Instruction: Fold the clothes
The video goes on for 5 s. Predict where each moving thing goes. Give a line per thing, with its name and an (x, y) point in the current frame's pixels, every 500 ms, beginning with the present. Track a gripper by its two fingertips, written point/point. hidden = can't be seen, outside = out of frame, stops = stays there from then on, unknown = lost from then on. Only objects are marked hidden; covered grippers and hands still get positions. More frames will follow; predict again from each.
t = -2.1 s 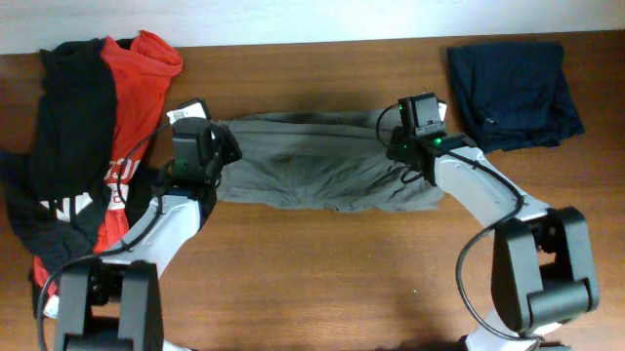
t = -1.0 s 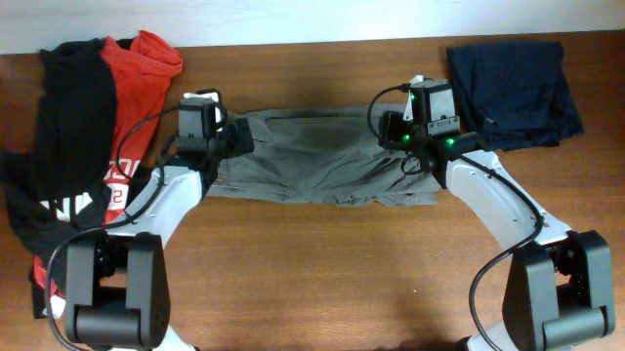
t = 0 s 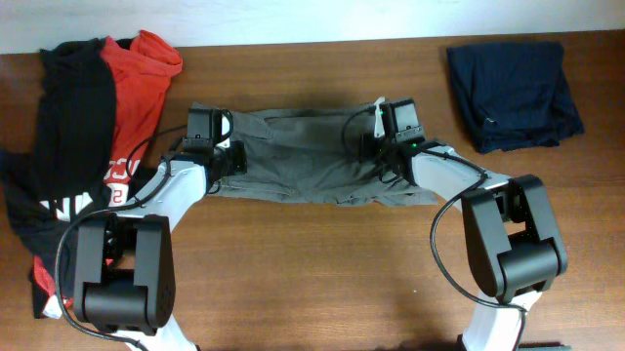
gray shorts: (317, 154) (317, 154) (317, 154) (317, 154) (317, 154) (317, 154) (317, 154) (314, 155) (327, 152) (357, 153) (367, 157)
robot's left gripper: (233, 156)/(233, 156) (233, 154)/(233, 154) (218, 152)/(218, 152) (191, 138)/(193, 138) (196, 149)/(204, 147) (189, 148)/(218, 143) (207, 147)/(230, 143) (219, 146)/(219, 146) (242, 118)/(243, 118) (344, 119)/(345, 120) (370, 130)/(371, 131)
robot's right gripper: (368, 141)/(368, 141) (383, 115)/(383, 115) (376, 128)/(401, 130) (396, 118)/(396, 118) (393, 130)/(393, 130) (392, 131)/(394, 131) (392, 131)/(394, 131) (390, 134)/(391, 134) (386, 136)/(386, 136) stops

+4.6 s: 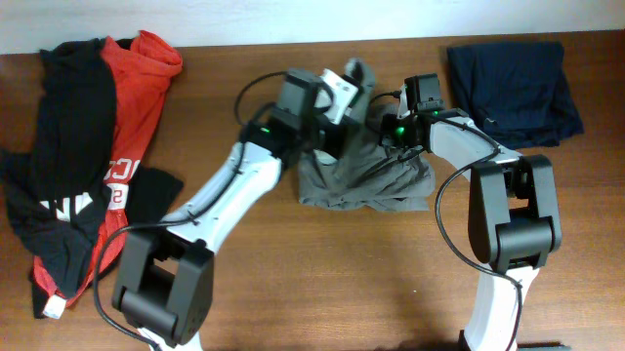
gray shorts: (364, 154) (368, 158) (368, 158) (367, 157) (367, 157) (367, 157) (343, 144) (396, 86) (463, 53) (538, 36) (527, 62)
robot's left gripper: (358, 123)/(359, 123) (368, 131)/(369, 132) (360, 120)/(386, 135) (331, 94)/(370, 111) (245, 89)/(288, 93) (232, 93)/(275, 97) (229, 95)/(273, 99) (225, 95)/(270, 99) (222, 95)/(267, 98) (220, 92)/(265, 95) (218, 88)/(264, 91)
robot's right gripper: (386, 136)/(386, 136) (384, 132)/(384, 132) (446, 79)/(446, 79) (439, 96)/(445, 99) (404, 142)/(434, 151) (383, 154)/(408, 162) (369, 147)/(369, 148) (407, 75)/(408, 75) (489, 33)/(489, 33) (553, 21)/(554, 22) (528, 59)/(530, 62)

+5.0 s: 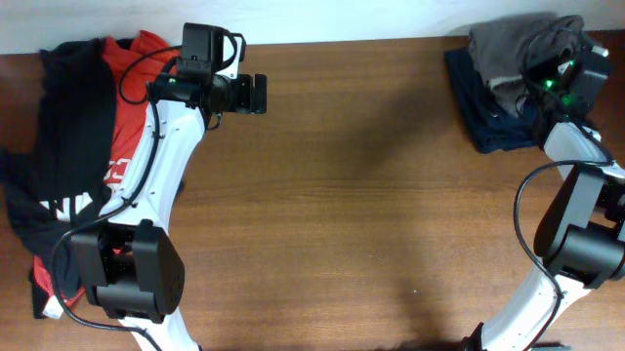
gray shorts: (527, 62) (529, 74) (529, 76) (529, 76) (524, 79) stops
robot's right gripper: (528, 59)/(530, 62) (516, 101)/(534, 137) (568, 45)/(617, 63) (518, 60)/(562, 67) (502, 71)/(543, 79) (533, 2)/(593, 7) (395, 31)/(447, 2) (412, 64)/(464, 49) (444, 151)/(501, 137) (425, 210)/(474, 198) (427, 217)/(477, 206)

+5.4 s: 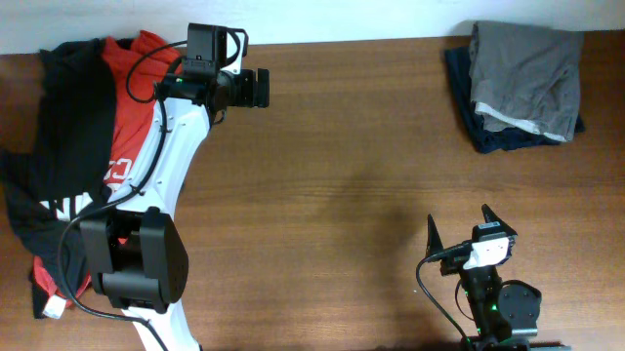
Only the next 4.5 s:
robot's left gripper: (222, 80)/(266, 84) (216, 87)/(261, 90) (187, 106)/(238, 113) (159, 194)/(213, 197) (153, 214)/(208, 215) (154, 221)/(209, 221) stops

